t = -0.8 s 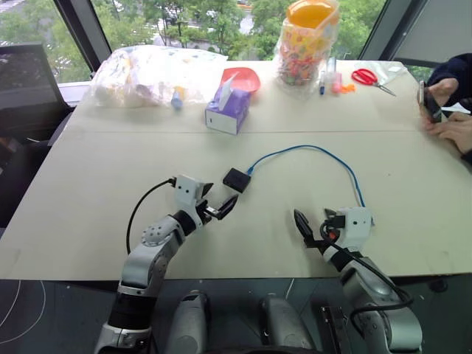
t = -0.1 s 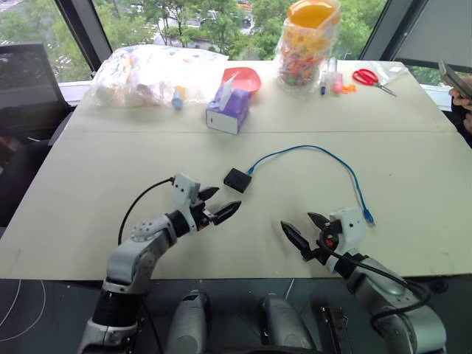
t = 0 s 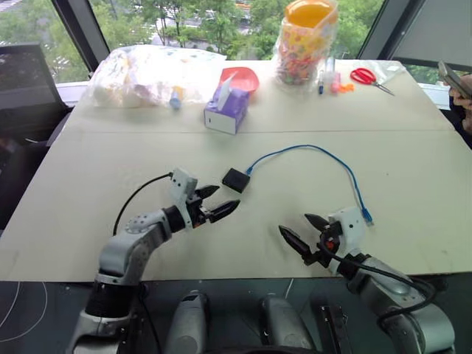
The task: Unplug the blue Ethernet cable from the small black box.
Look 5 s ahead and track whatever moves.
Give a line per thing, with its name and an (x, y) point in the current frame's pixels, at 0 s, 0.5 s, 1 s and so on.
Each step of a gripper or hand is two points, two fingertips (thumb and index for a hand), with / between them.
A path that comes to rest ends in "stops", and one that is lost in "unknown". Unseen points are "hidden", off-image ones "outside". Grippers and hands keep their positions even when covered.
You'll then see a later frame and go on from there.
small black box: (237, 180) (237, 180) (234, 180) (231, 180) (229, 180) (252, 167) (254, 145) (247, 158) (239, 172) (235, 167) (237, 167)
blue Ethernet cable: (327, 156) (327, 156) hidden hidden hidden (338, 153) (335, 161) (334, 171) (333, 181) (340, 189) (343, 196)
left gripper: (221, 187)/(240, 200) (219, 178)/(230, 195) (208, 176)/(222, 195) (197, 175)/(215, 195) (195, 171)/(214, 190) (224, 150)/(240, 167) (243, 146)/(256, 165) (242, 156)/(249, 171) (240, 165)/(241, 177) (237, 159)/(238, 172) (238, 159)/(240, 171)
right gripper: (278, 226)/(304, 214) (281, 201)/(297, 173) (264, 193)/(265, 171) (247, 185)/(232, 170) (239, 179)/(234, 173) (260, 168)/(263, 162) (264, 148)/(268, 142) (262, 166)/(267, 146) (260, 184)/(267, 150) (259, 185)/(262, 160) (254, 183)/(256, 168)
human hand on the left: (462, 78)/(450, 91) (467, 78)/(454, 84) (465, 80)/(452, 84) (462, 81)/(451, 85) (451, 82)/(438, 88) (467, 77)/(456, 80) (460, 60)/(446, 60) (463, 62)/(449, 63) (465, 65)/(451, 66) stops
human hand on the right: (469, 113)/(462, 122) (465, 103)/(459, 111) (463, 103)/(457, 101) (461, 103)/(455, 92) (452, 105)/(444, 94) (467, 106)/(460, 90) (468, 105)/(462, 113) (469, 108)/(463, 115) (469, 110)/(463, 118) stops

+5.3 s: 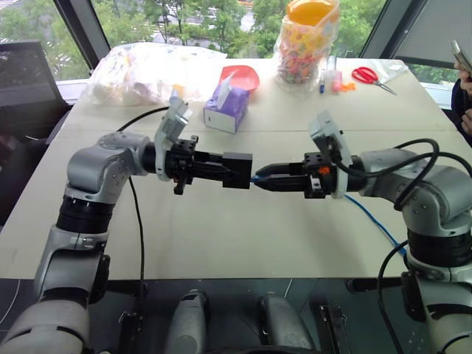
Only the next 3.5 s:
small black box: (237, 170) (238, 171) (238, 171) (238, 173) (237, 171) (236, 170) (266, 169) (257, 177)
blue Ethernet cable: (344, 197) (344, 198) (345, 199) (346, 201) (369, 197) (392, 192) hidden (386, 181)
left gripper: (238, 162)/(240, 175) (238, 162)/(240, 175) (239, 162)/(240, 174) (239, 164)/(240, 177) (239, 164)/(239, 176) (238, 163)/(237, 176) (267, 164)/(269, 174) (259, 171)/(263, 181)
right gripper: (253, 183)/(255, 173) (253, 184)/(255, 175) (252, 186)/(255, 175) (252, 184)/(254, 178) (278, 167)/(280, 162) (303, 149)/(305, 145) (307, 151)/(314, 146) (288, 154)/(313, 140)
human hand on the right: (470, 111)/(463, 118) (470, 111)/(464, 118) (470, 111)/(464, 117) (471, 111)/(464, 117) (469, 106)/(463, 115) (468, 100)/(462, 113) (469, 109)/(463, 116) (470, 111)/(464, 118)

